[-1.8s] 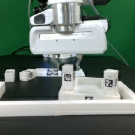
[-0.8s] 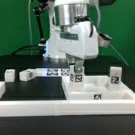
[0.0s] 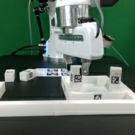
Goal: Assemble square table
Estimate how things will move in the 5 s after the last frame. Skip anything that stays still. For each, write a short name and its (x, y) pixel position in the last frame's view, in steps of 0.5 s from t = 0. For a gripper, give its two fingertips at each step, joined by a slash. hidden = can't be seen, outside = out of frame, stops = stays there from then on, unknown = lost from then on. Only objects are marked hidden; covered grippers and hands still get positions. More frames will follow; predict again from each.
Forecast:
gripper: (71, 71)/(83, 74) (67, 71)/(86, 74) (67, 73)/(90, 73) (65, 74)/(89, 73) (71, 74)/(82, 73) (71, 74)/(82, 73) (71, 73)/(80, 74) (72, 73)/(78, 75) (74, 73)/(78, 75) (72, 72)/(85, 76) (69, 73)/(89, 75)

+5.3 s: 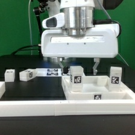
gripper: (68, 73)/(91, 74) (66, 74)/(90, 73) (67, 75)/(87, 73) (71, 74)/(82, 74) (70, 74)/(81, 74) (71, 73)/(79, 74) (73, 73)/(77, 75) (75, 73)/(76, 75) (78, 73)/(76, 75) (79, 73)/(76, 75) (75, 72)/(81, 76)

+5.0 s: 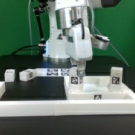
gripper: (75, 72)/(81, 76) (72, 72)/(87, 75) (69, 73)/(90, 74) (69, 73)/(89, 74) (72, 73)/(82, 74) (72, 73)/(80, 74) (73, 73)/(78, 74) (75, 73)/(77, 75) (77, 73)/(75, 75) (80, 73)/(74, 75) (81, 73)/(73, 76)

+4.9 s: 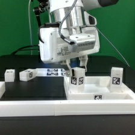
white table leg: (77, 81) (77, 81) (77, 81) (77, 81) (77, 81) (77, 81) (76, 81) (76, 81) (77, 82) (74, 82) (71, 82)
white square tabletop: (96, 90) (96, 90) (96, 90) (96, 90) (96, 90) (95, 90) (95, 90) (95, 91) (96, 91) (93, 91) (91, 92)
white table leg: (116, 80) (116, 80) (116, 80) (116, 80) (116, 80) (116, 80) (116, 81) (116, 81) (117, 81) (115, 82) (112, 84)
gripper: (80, 73)/(74, 76) (83, 72)/(73, 77) (78, 72)/(79, 77) (73, 72)/(87, 75) (69, 74)/(90, 75) (70, 74)/(86, 75) (71, 74)/(81, 74) (72, 74)/(79, 75) (76, 73)/(78, 76) (77, 73)/(77, 76) (73, 74)/(68, 76)

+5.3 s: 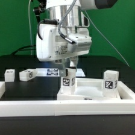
gripper: (71, 74)/(65, 76) (80, 68)/(70, 71) (85, 62)/(77, 65) (85, 63)/(78, 66) (84, 65)/(81, 68) (91, 64)/(91, 67) (94, 67)/(96, 71) (94, 69)/(96, 73) (90, 78)/(91, 83) (88, 83)/(89, 89) (88, 85)/(88, 86)

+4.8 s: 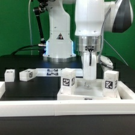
white table leg: (68, 82) (70, 83) (70, 83) (70, 84) (78, 84) (86, 83) (93, 81) (102, 78) (107, 76) (104, 72) (103, 70)
white square tabletop: (89, 93) (91, 93) (91, 93) (88, 93) (88, 91) (82, 89) (81, 87) (82, 86) (84, 84) (80, 83) (78, 82)
white table leg: (111, 84) (114, 85) (114, 85) (112, 84) (114, 80) (109, 76) (106, 73) (101, 70) (95, 68) (85, 66) (78, 66)
gripper: (88, 84)/(89, 87) (88, 85)/(88, 86) (88, 85)/(88, 86) (81, 85)/(81, 86) (73, 85)/(74, 85) (62, 85)/(64, 85) (59, 85)/(60, 85) (59, 85)/(61, 85) (58, 86)/(60, 86) (56, 86)/(58, 86) (58, 87)/(59, 86)

